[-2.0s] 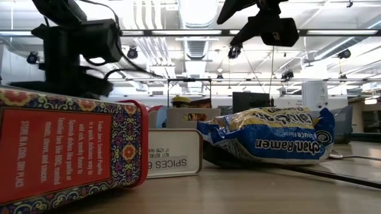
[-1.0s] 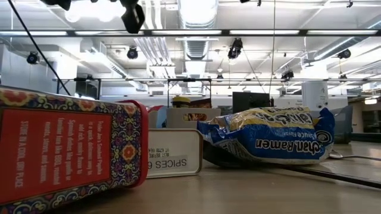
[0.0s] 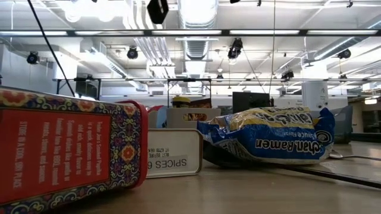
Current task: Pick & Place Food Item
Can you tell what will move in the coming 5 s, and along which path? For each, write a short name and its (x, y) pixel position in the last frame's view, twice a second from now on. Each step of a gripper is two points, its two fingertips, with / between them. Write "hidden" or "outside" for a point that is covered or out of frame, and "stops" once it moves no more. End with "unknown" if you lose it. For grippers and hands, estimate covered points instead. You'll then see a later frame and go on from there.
robot's left gripper: outside outside outside (176, 7)/outside (173, 8)/outside (168, 17)/outside (169, 17)/outside (170, 17)/outside (169, 18)/outside (169, 18)/outside (156, 32)/outside
robot's right gripper: outside outside outside (247, 31)/(247, 32) (272, 74)/(273, 74) (299, 108)/(300, 108) (303, 116)/(303, 116) (301, 129)/(301, 129) (302, 134)/(303, 134) (294, 126)/(299, 127) (286, 95)/(293, 99)

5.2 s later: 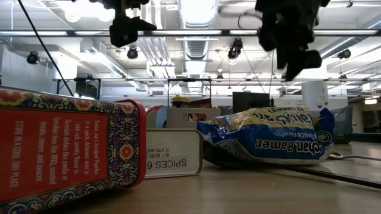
robot's left gripper: (155, 29)/outside (156, 28)/outside (146, 34)/outside (146, 35)/(145, 0) (145, 35)/outside (145, 35)/(145, 0) (145, 35)/outside (163, 11)/outside outside outside outside
robot's right gripper: (281, 71)/(288, 81) (269, 78)/(283, 96) (276, 92)/(294, 110) (309, 83)/(331, 107) (300, 114)/(318, 134) (311, 126)/(312, 126) (294, 62)/(294, 62) outside outside outside outside

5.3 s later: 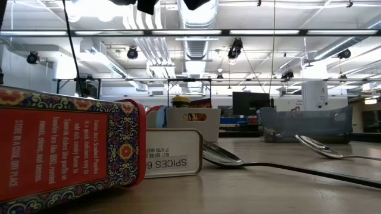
blue and yellow ramen packet: hidden hidden hidden hidden hidden hidden hidden hidden (164, 17) (142, 57) (129, 75)
robot's left gripper: outside outside outside outside outside outside outside outside outside (152, 29)/(152, 29) (134, 58)/(134, 58)

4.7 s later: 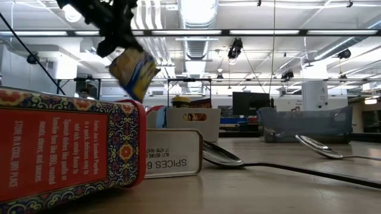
blue and yellow ramen packet: (134, 73) (125, 77) (109, 80) (108, 90) (108, 101) (107, 111) (105, 109) (104, 106) stops
robot's left gripper: (142, 51)/(142, 51) (127, 58)/(127, 58) (112, 62)/(112, 62) (110, 74)/(110, 74) (116, 93)/(116, 93) (122, 99)/(122, 99) (118, 98)/(125, 100) (109, 74)/(117, 75) (88, 93)/(88, 93) (91, 111)/(91, 111) (90, 111)/(91, 111)

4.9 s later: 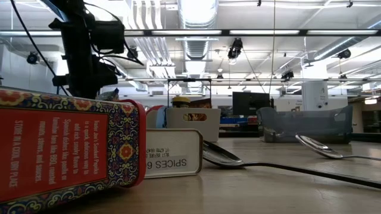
robot's left gripper: (90, 113)/(90, 113) (96, 89)/(101, 89) (91, 103)/(95, 104) (101, 86)/(105, 86) (56, 81)/(58, 78) (25, 93)/(32, 93) outside/(22, 103) outside/(23, 110) outside/(28, 136) outside/(27, 148) outside/(24, 150)

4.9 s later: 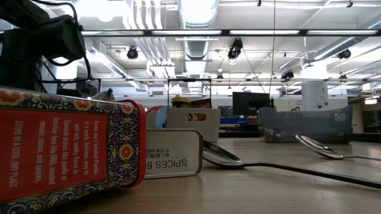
robot's left gripper: outside/(25, 150) outside/(23, 149) (100, 82)/(114, 67) outside outside outside outside outside outside outside outside

